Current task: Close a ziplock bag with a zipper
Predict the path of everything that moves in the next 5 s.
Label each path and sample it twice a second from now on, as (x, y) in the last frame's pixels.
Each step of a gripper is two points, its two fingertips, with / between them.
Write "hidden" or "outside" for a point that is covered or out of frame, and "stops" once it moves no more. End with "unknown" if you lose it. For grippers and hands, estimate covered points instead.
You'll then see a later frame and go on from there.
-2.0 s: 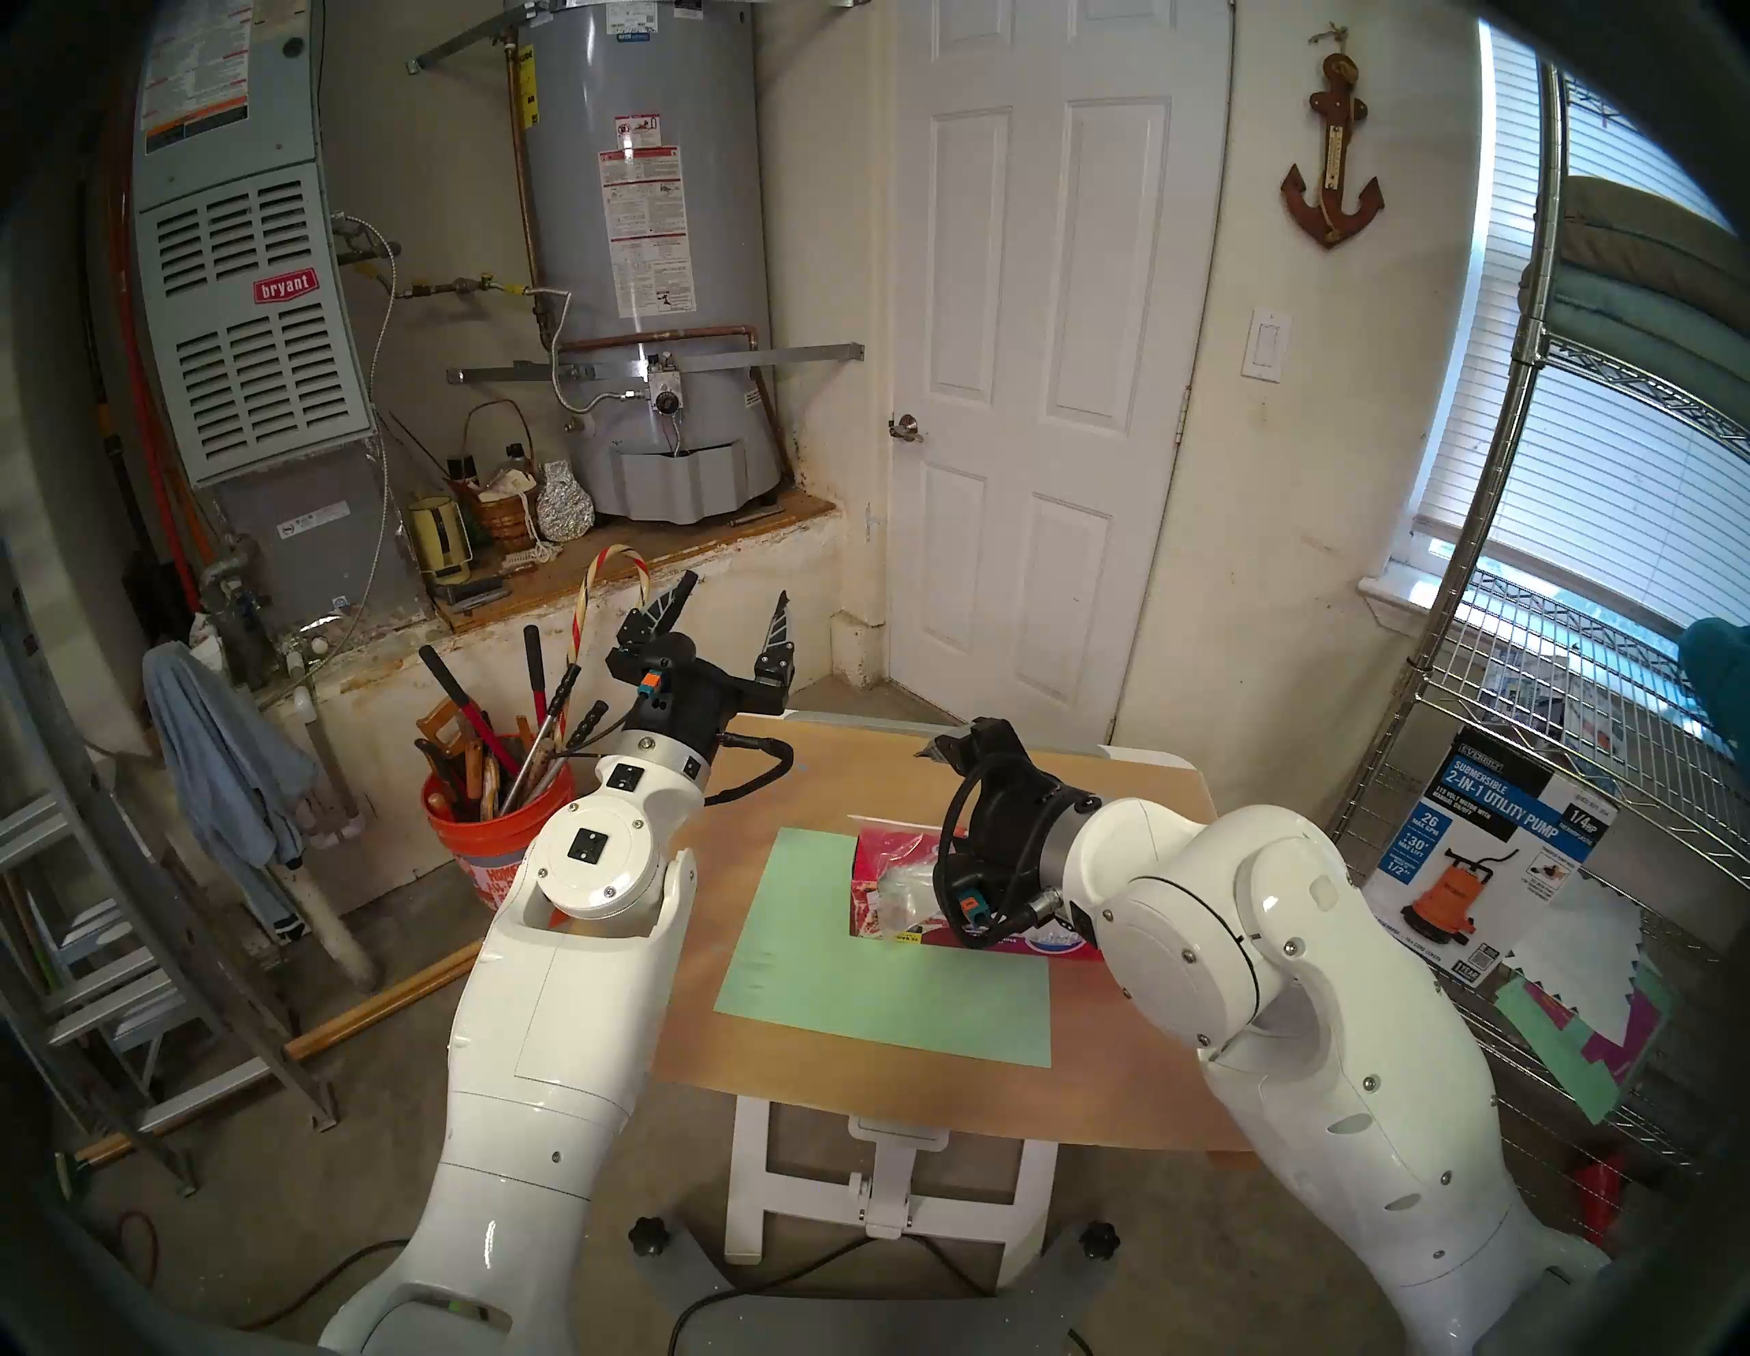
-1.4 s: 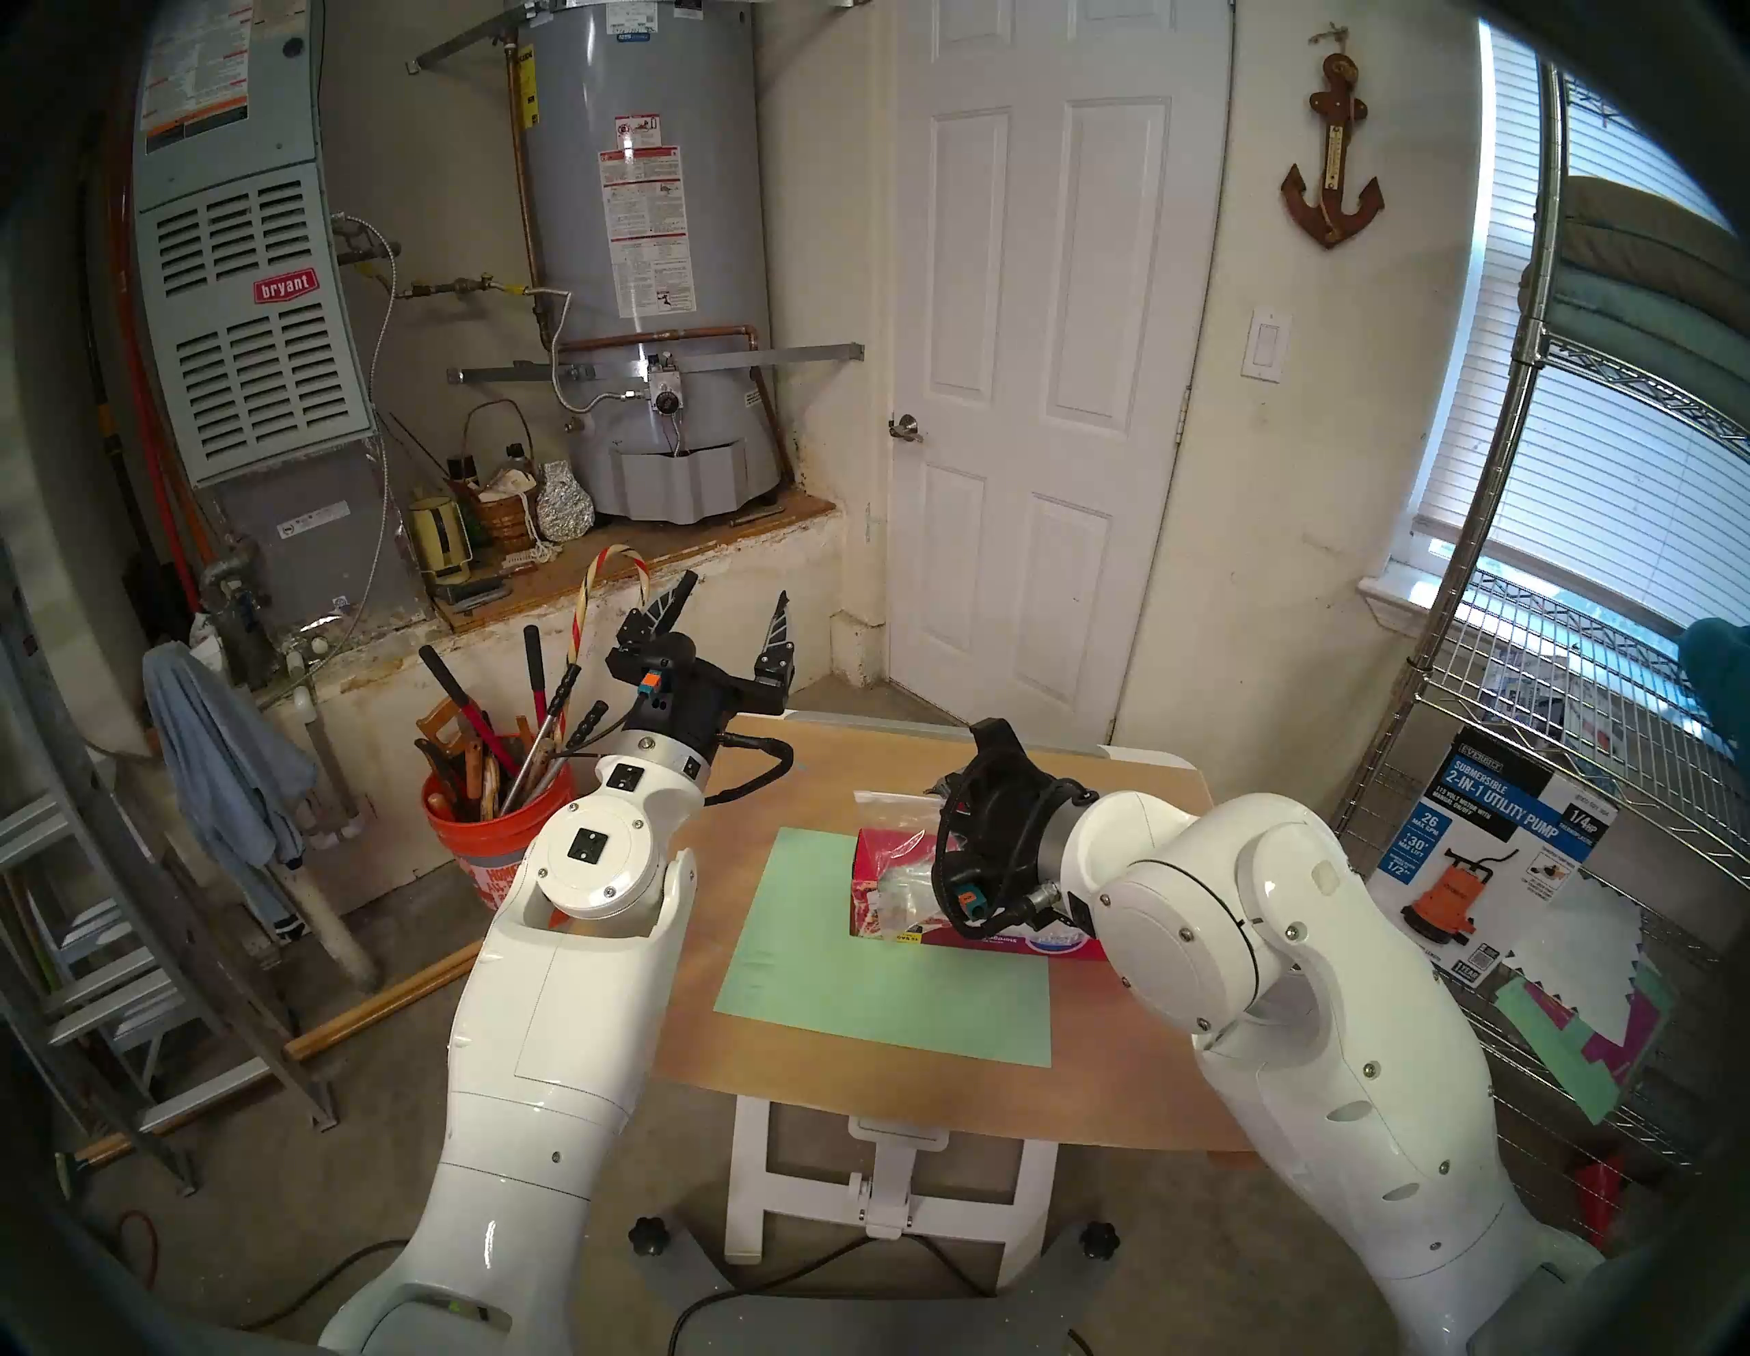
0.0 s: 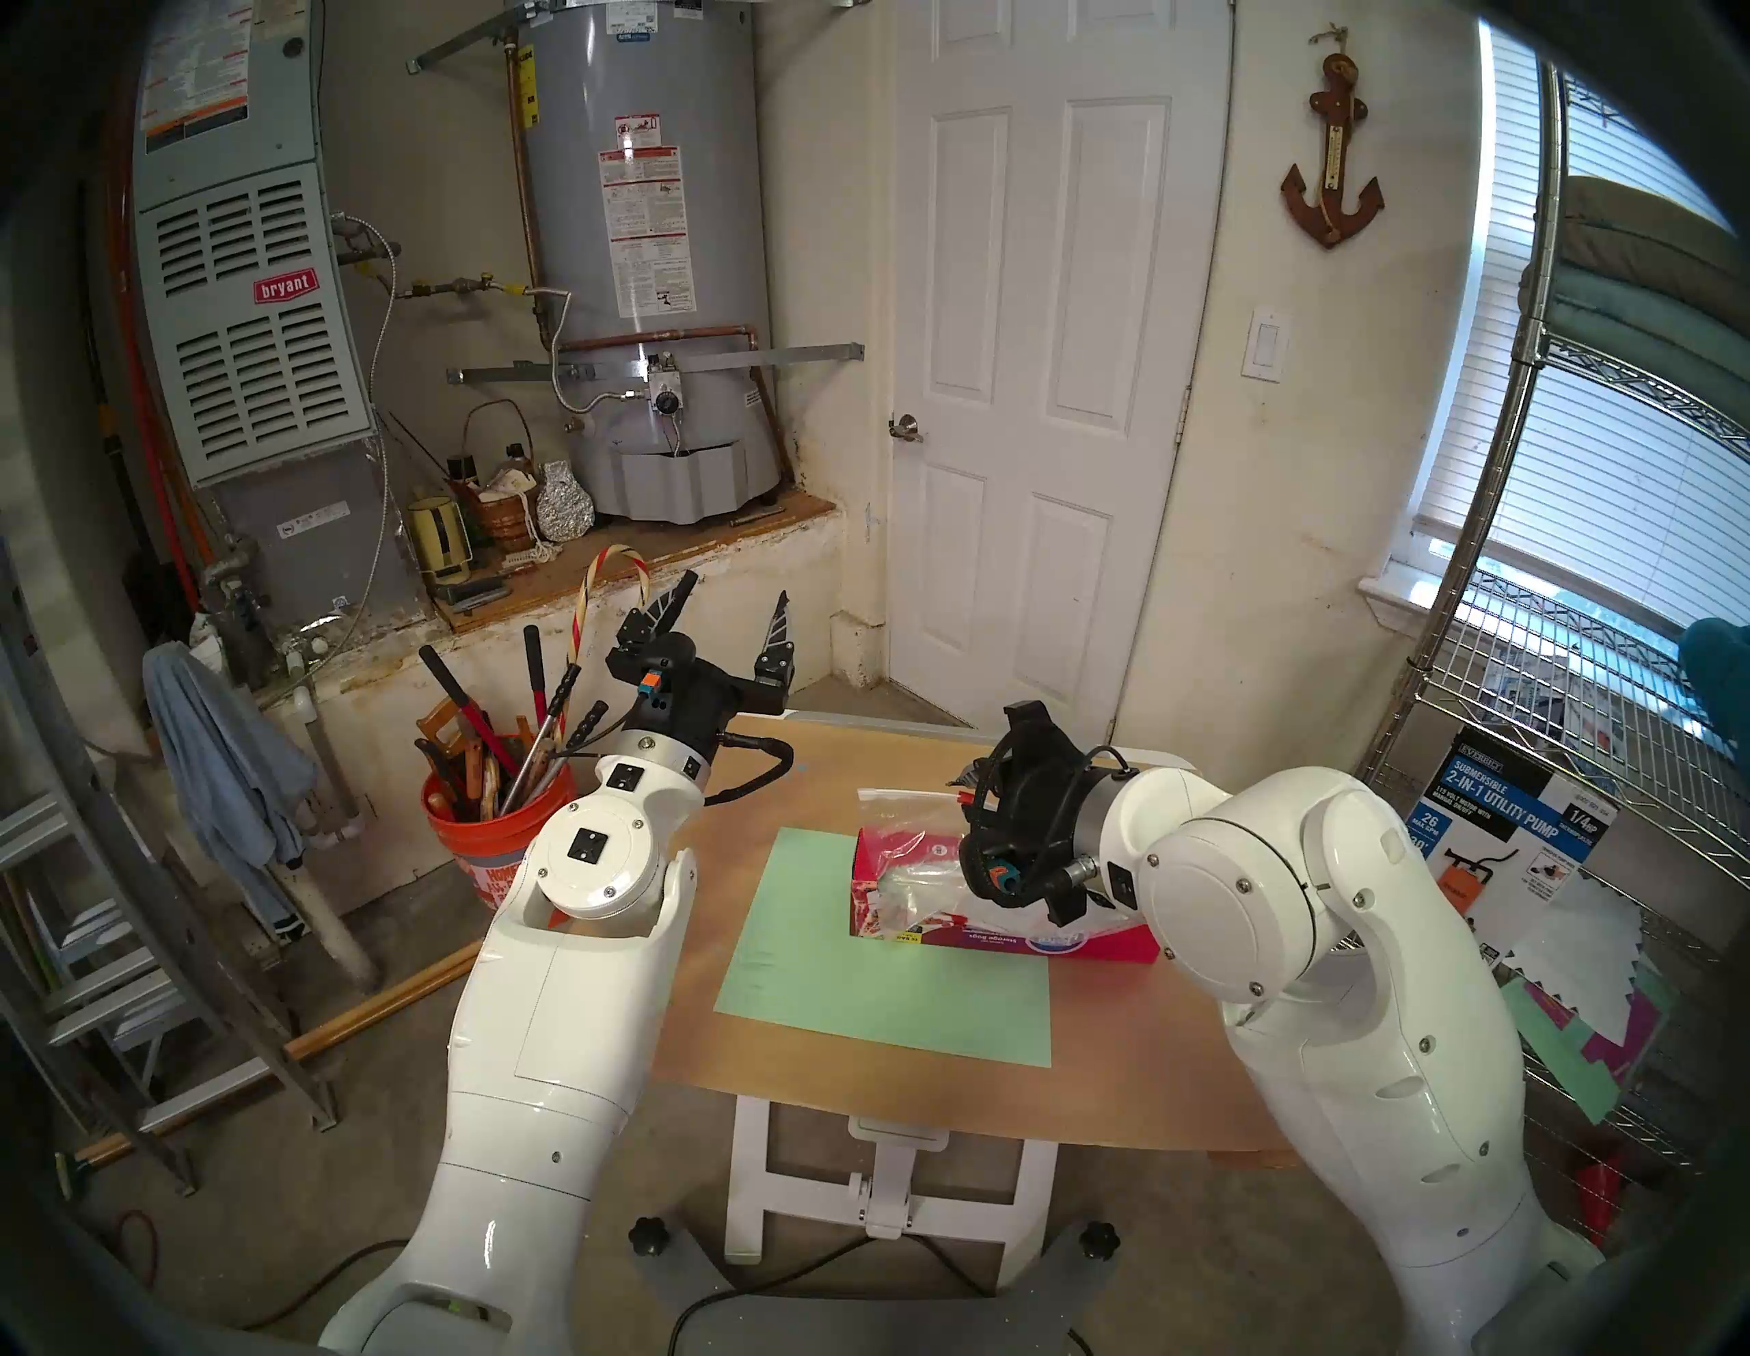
robot's left gripper: (695, 576)/(780, 593) (695, 576)/(780, 594) (695, 576)/(780, 594) (695, 576)/(780, 594) (695, 576)/(780, 594) (695, 563)/(781, 582) (727, 577)/(805, 604) (770, 620)/(832, 655) (834, 690)/(889, 741) (848, 731)/(900, 793) (866, 773)/(913, 841)
robot's right gripper: (961, 767)/(971, 814) (960, 769)/(972, 821) (960, 781)/(967, 809) (962, 773)/(968, 804) (958, 766)/(963, 798) stops

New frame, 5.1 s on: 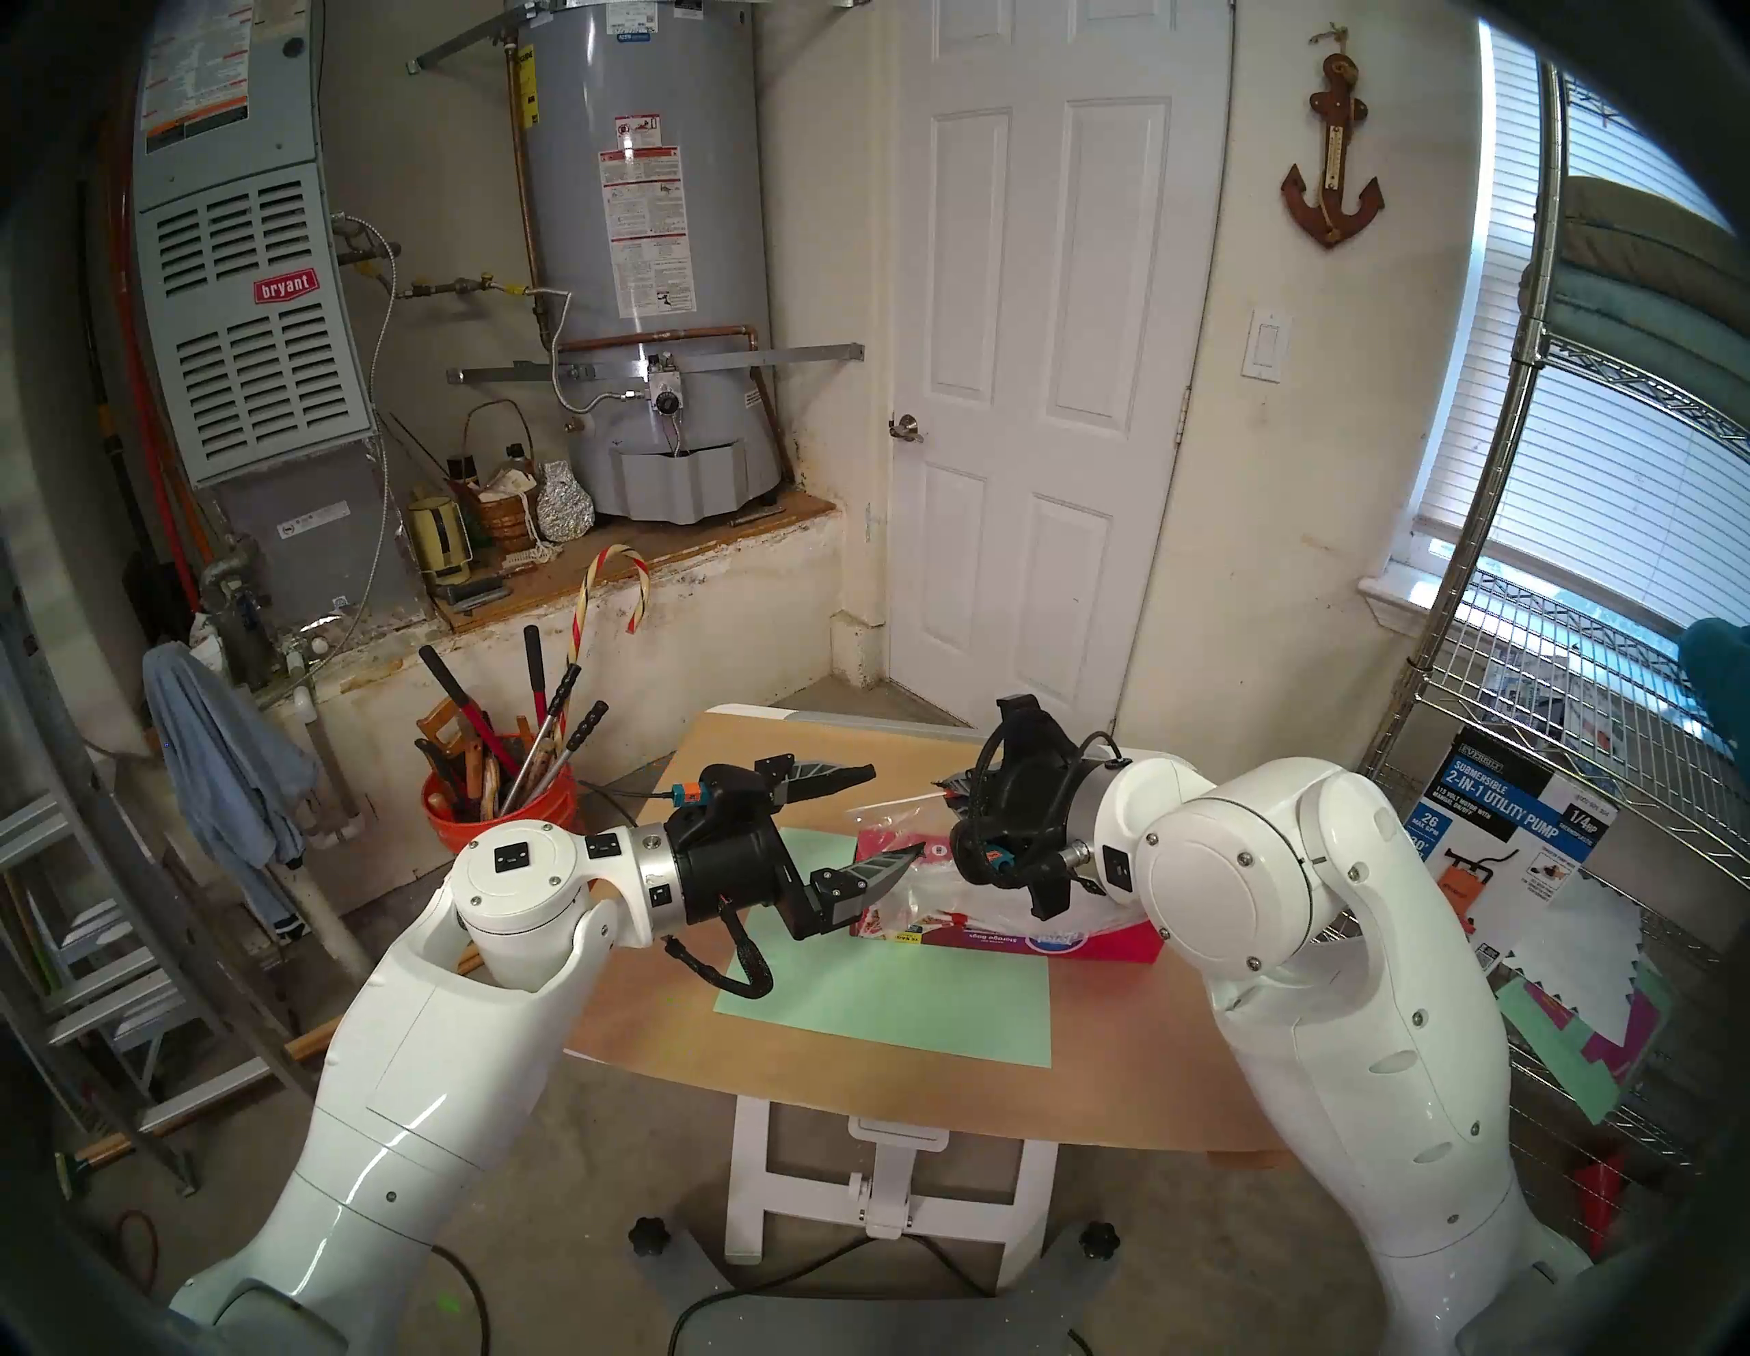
robot's left gripper: (870, 776)/(916, 845) (871, 754)/(918, 821) (876, 750)/(923, 817) (871, 756)/(918, 820) (874, 761)/(919, 825) (874, 761)/(919, 823) (888, 778)/(907, 805) (893, 782)/(894, 784) (893, 780)/(894, 782) (883, 780)/(885, 783) (871, 779)/(873, 781)
robot's right gripper: (950, 781)/(952, 792) (944, 785)/(945, 796) (948, 779)/(950, 790) (952, 778)/(953, 790) (951, 780)/(953, 792) (950, 783)/(952, 795) (948, 785)/(949, 796) (948, 789)/(949, 794) (958, 782)/(958, 785) (983, 783)/(983, 787) (1034, 787)/(1035, 790)

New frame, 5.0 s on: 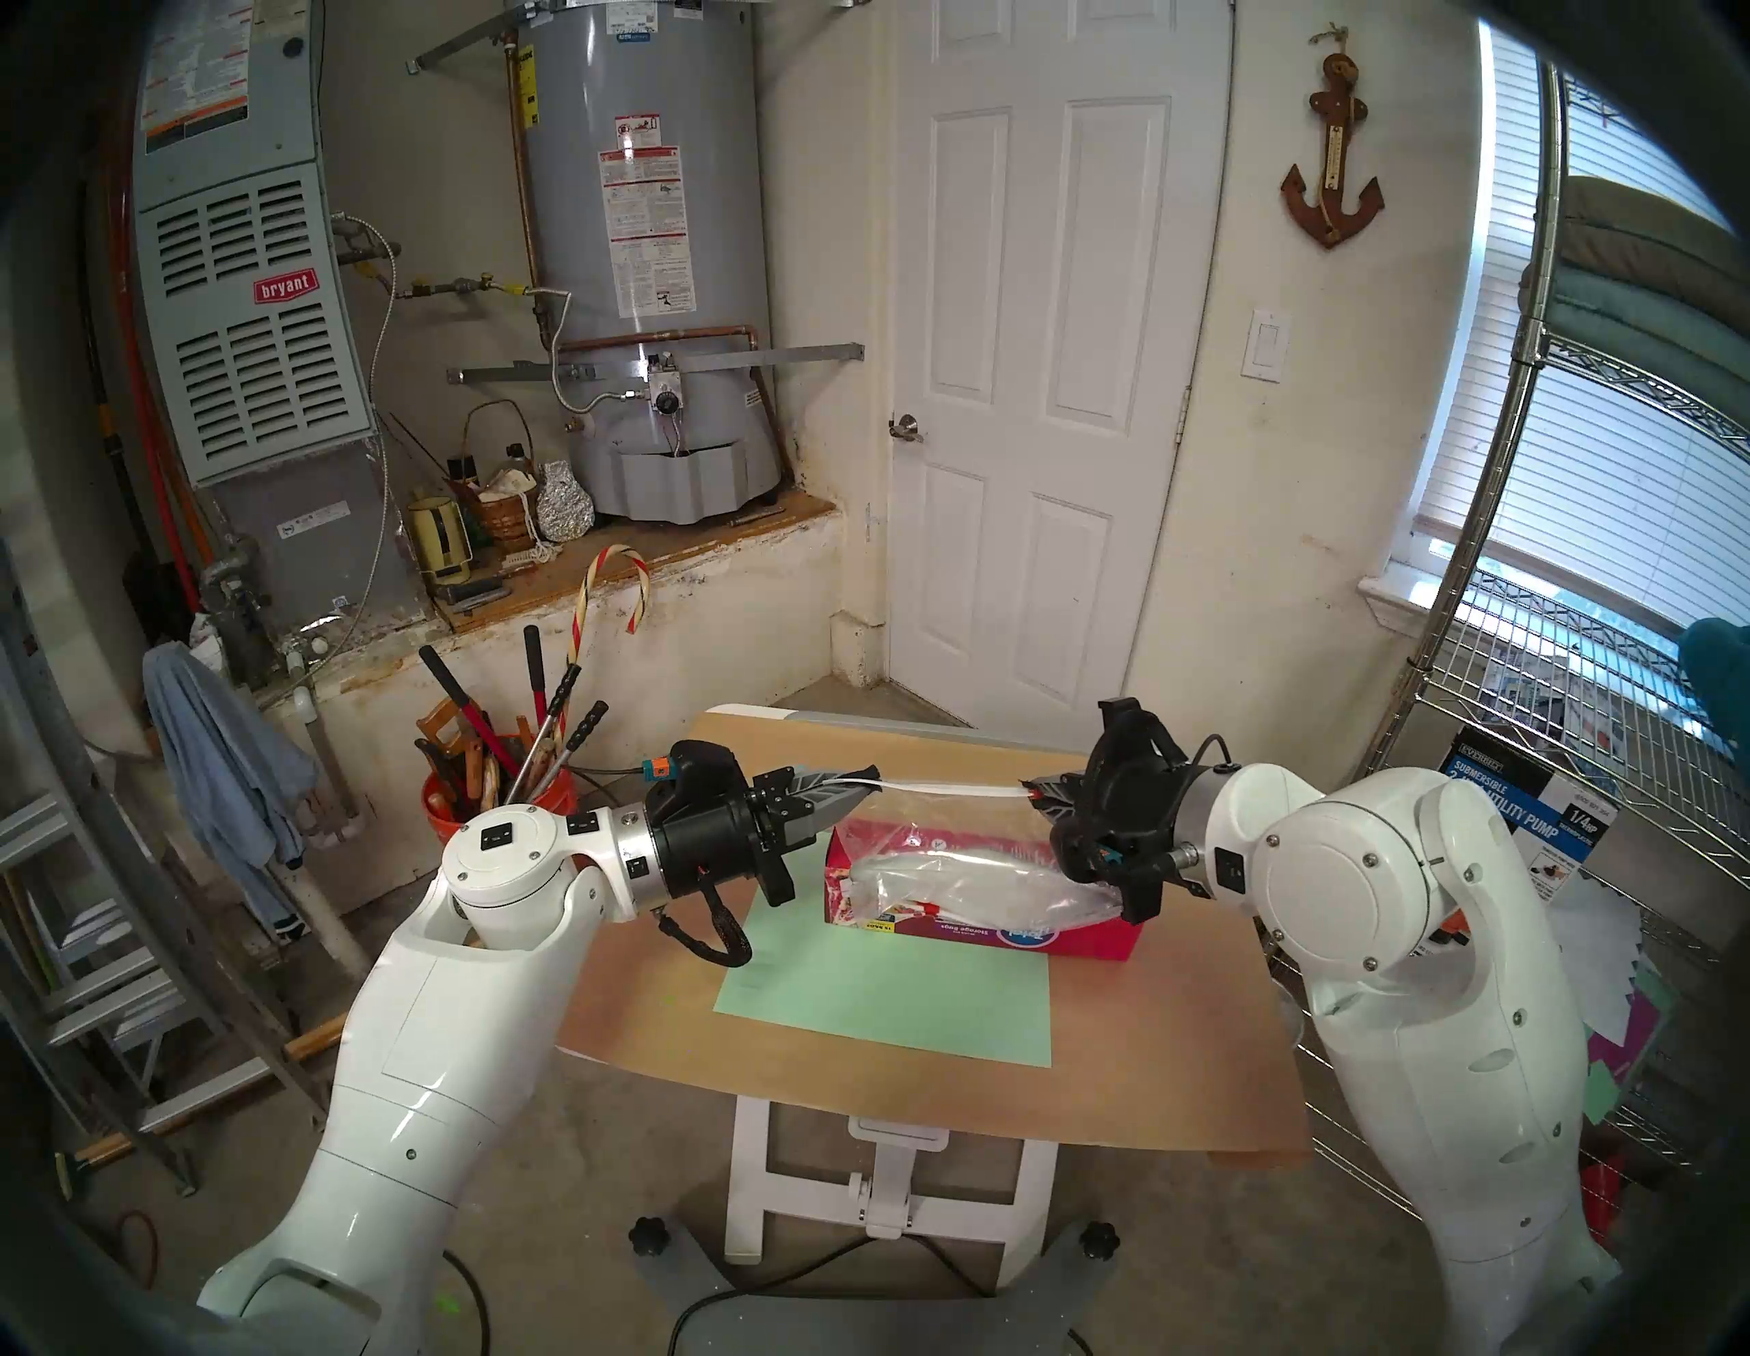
robot's left gripper: (871, 779)/(873, 781) (866, 776)/(868, 778) (864, 775)/(865, 777) (868, 776)/(869, 778) (854, 770)/(856, 772) (860, 766)/(862, 767) (843, 716)/(887, 774) (776, 603)/(839, 654) (755, 545)/(831, 573) (727, 514)/(816, 527) (700, 551)/(786, 557)
robot's right gripper: (1034, 787)/(1035, 790) (1096, 784)/(1096, 787) (1140, 782)/(1140, 786) (1156, 790)/(1156, 794) (1177, 721)/(1173, 818) (1222, 680)/(1192, 778) (1210, 698)/(1165, 791) (1250, 662)/(1179, 744) (1293, 701)/(1211, 768) (1368, 697)/(1266, 735) (1368, 666)/(1258, 687)

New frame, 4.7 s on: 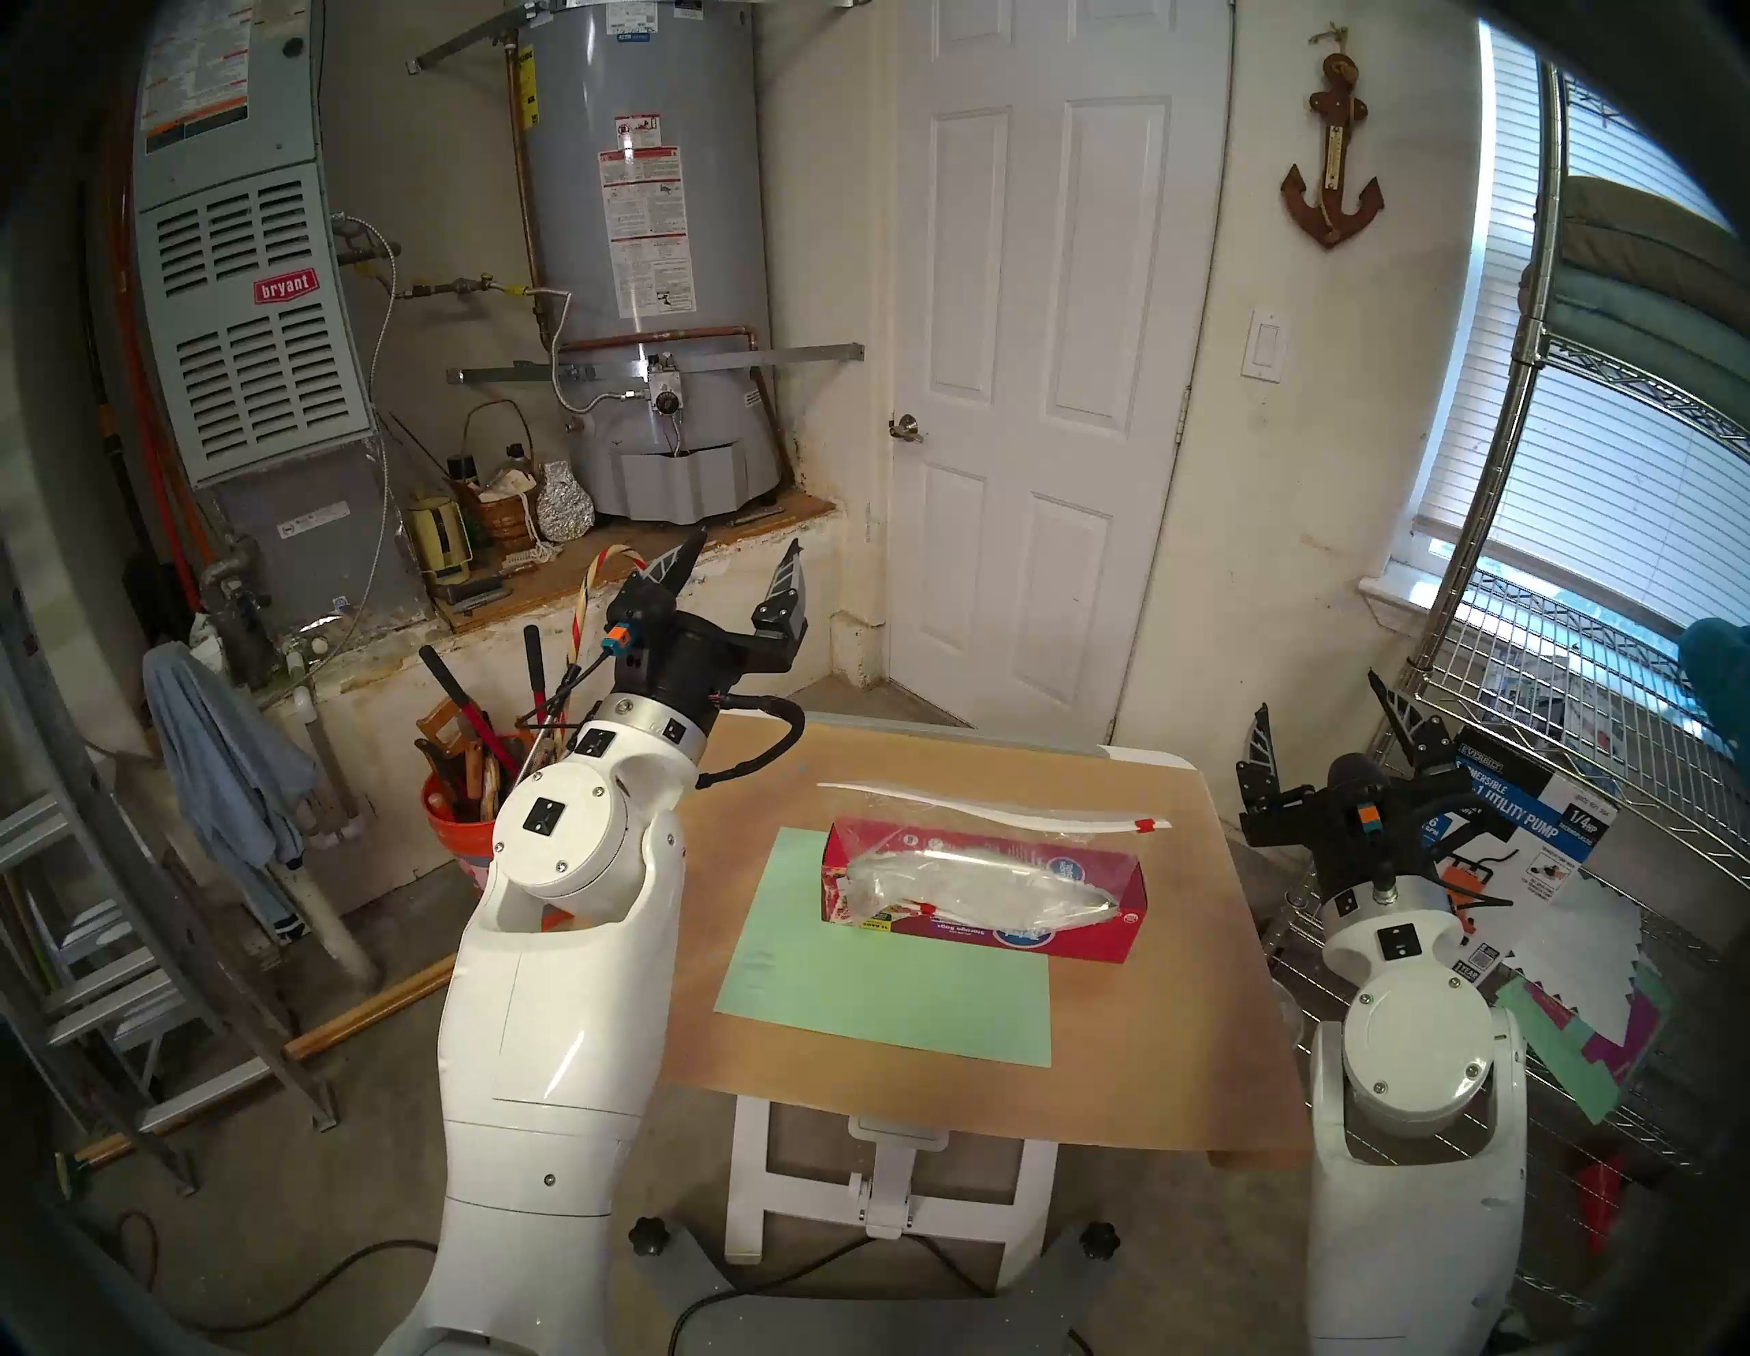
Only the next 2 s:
robot's right gripper: (1373, 681)/(1265, 708) (1371, 658)/(1260, 678) stops

